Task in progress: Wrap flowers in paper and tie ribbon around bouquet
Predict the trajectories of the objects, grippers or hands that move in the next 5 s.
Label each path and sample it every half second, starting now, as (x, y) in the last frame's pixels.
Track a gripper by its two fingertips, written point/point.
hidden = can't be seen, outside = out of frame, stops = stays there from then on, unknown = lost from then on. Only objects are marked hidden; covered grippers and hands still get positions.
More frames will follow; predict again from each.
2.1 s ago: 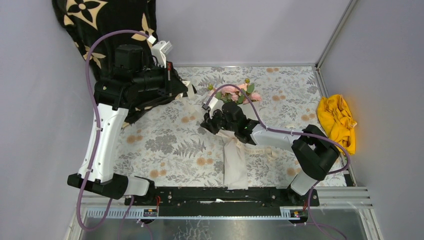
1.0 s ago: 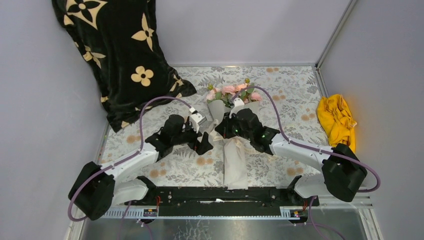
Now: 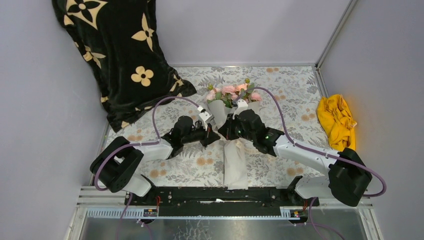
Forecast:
cream ribbon: (245, 147) (247, 148) (248, 148) (251, 147) (245, 143) (233, 139) (233, 140) (232, 141) (232, 142) (226, 143) (208, 144)
robot's left gripper: (221, 137)/(221, 137) (225, 141)/(225, 141) (226, 145)/(226, 145) (228, 144)/(228, 144) (228, 145)/(228, 145) (227, 145)/(227, 145) (226, 146)/(226, 146) (226, 147)/(226, 147) (226, 147)/(226, 147) (224, 144)/(225, 151) (194, 117)/(192, 132)
robot's right gripper: (219, 130)/(219, 130) (260, 129)/(274, 131) (272, 136)/(286, 140) (275, 134)/(275, 134) (248, 97)/(248, 97) (188, 112)/(191, 110) (205, 112)/(219, 101) (218, 149)/(219, 133) (219, 146)/(219, 141) (220, 143)/(220, 143) (221, 139)/(221, 139)

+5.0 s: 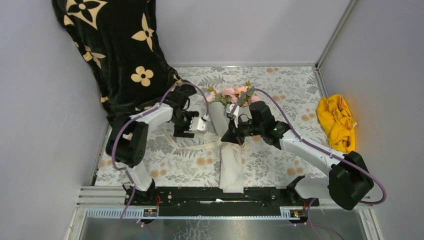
cream ribbon: (207, 145) (207, 145) (212, 142) (218, 140) (223, 142) (225, 145) (234, 152) stops
robot's left gripper: (190, 123)/(186, 136) (188, 126)/(187, 127) (189, 131)/(189, 131) (231, 167)/(231, 167) (262, 183)/(262, 183) (265, 177)/(262, 185) (240, 144)/(240, 162) (198, 134)/(207, 138) (203, 140)/(207, 143) (214, 148)/(216, 154) (216, 148)/(217, 154)
robot's right gripper: (221, 139)/(221, 139) (222, 140)/(222, 140) (222, 131)/(222, 131) (222, 120)/(222, 120) (222, 120)/(222, 120) (221, 121)/(221, 121) (222, 120)/(222, 120) (206, 136)/(218, 131) (226, 128)/(238, 126) (234, 138)/(239, 138) (235, 141)/(235, 141)

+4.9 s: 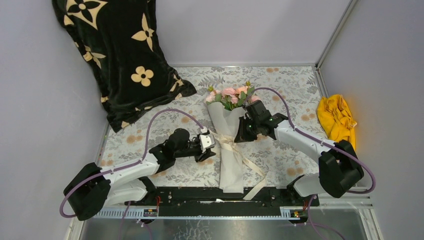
robot's left gripper: (215, 148)/(217, 154) (219, 139)/(222, 144) (226, 129)/(229, 139) (229, 131)/(230, 134) (228, 136)/(228, 136) (227, 137)/(227, 137) (227, 135)/(227, 135) (225, 135)/(225, 135) stops
robot's right gripper: (235, 141)/(235, 141) (238, 136)/(238, 136) (233, 130)/(233, 130) (230, 134)/(230, 134) (228, 126)/(231, 123) (230, 122)/(231, 122) (225, 134)/(226, 133) (225, 142)/(227, 140) (223, 146)/(226, 142) (224, 144)/(224, 144) (225, 137)/(225, 137)

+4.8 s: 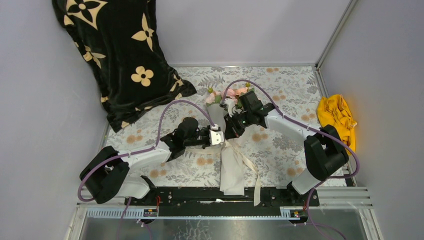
paper-wrapped pink flower bouquet: (232, 133) (232, 133) (232, 133) (232, 133) (232, 133) (232, 133) (232, 133) (230, 130) (227, 127) stops
cream ribbon: (235, 155) (233, 153) (232, 152) (232, 152) (232, 152) (233, 152) (233, 152) (230, 148) (225, 142) (222, 138) (221, 138)
robot's left gripper: (223, 137)/(223, 137) (222, 138)/(222, 138) (218, 130)/(219, 145) (219, 140)/(214, 154) (225, 155)/(220, 165) (225, 154)/(224, 155) (221, 147)/(221, 147) (219, 145)/(219, 145) (199, 133)/(199, 133) stops
robot's right gripper: (224, 138)/(224, 138) (227, 128)/(227, 128) (231, 126)/(231, 126) (231, 126)/(231, 126) (231, 126)/(231, 126) (231, 126)/(231, 126) (233, 128)/(233, 128) (234, 130)/(234, 130) (263, 139)/(263, 139) (263, 140)/(263, 140) (263, 143)/(263, 143)

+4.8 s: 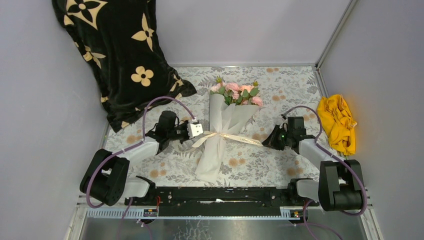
paper-wrapped pink flower bouquet: (225, 125) (225, 125) (225, 125) (225, 125) (222, 125) (213, 128) (217, 129) (226, 129) (234, 127) (233, 123) (232, 121)
cream ribbon: (221, 139) (222, 138) (222, 138) (223, 138) (218, 138) (211, 142) (221, 143) (236, 141) (243, 139) (237, 139) (232, 139)
robot's left gripper: (197, 132)/(197, 132) (190, 120)/(194, 127) (193, 140)/(199, 144) (203, 147)/(204, 147) (201, 144)/(201, 144) (181, 151)/(181, 151) (172, 160)/(172, 160) (205, 159)/(205, 159) (219, 155)/(219, 155) (215, 170)/(215, 170) (210, 177)/(207, 181)
robot's right gripper: (263, 144)/(263, 144) (263, 139)/(263, 139) (261, 137)/(261, 137) (261, 137)/(261, 137) (255, 134)/(261, 137) (244, 138)/(251, 140) (208, 133)/(215, 131) (220, 123)/(230, 122) (232, 123)/(243, 123) (232, 118)/(239, 119) (228, 114)/(237, 115)

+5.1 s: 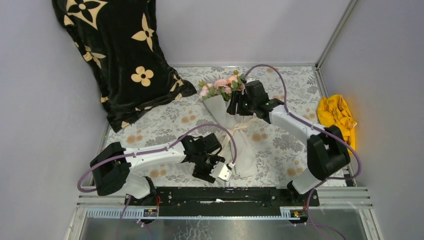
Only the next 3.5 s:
cream ribbon: (232, 139) (224, 141) (222, 141) (221, 140) (221, 140) stops
robot's left gripper: (212, 169)/(206, 180) (210, 135)/(212, 143) (218, 132)/(220, 141) (220, 135)/(220, 135) (211, 130)/(211, 130) (210, 123)/(210, 123) (207, 125)/(207, 128) (195, 116)/(201, 134)
robot's right gripper: (227, 111)/(238, 111) (257, 113)/(268, 116) (251, 115)/(261, 120) (254, 122)/(254, 122) (256, 132)/(256, 132) (257, 136)/(257, 136) (258, 137)/(260, 138) (269, 116)/(287, 120)

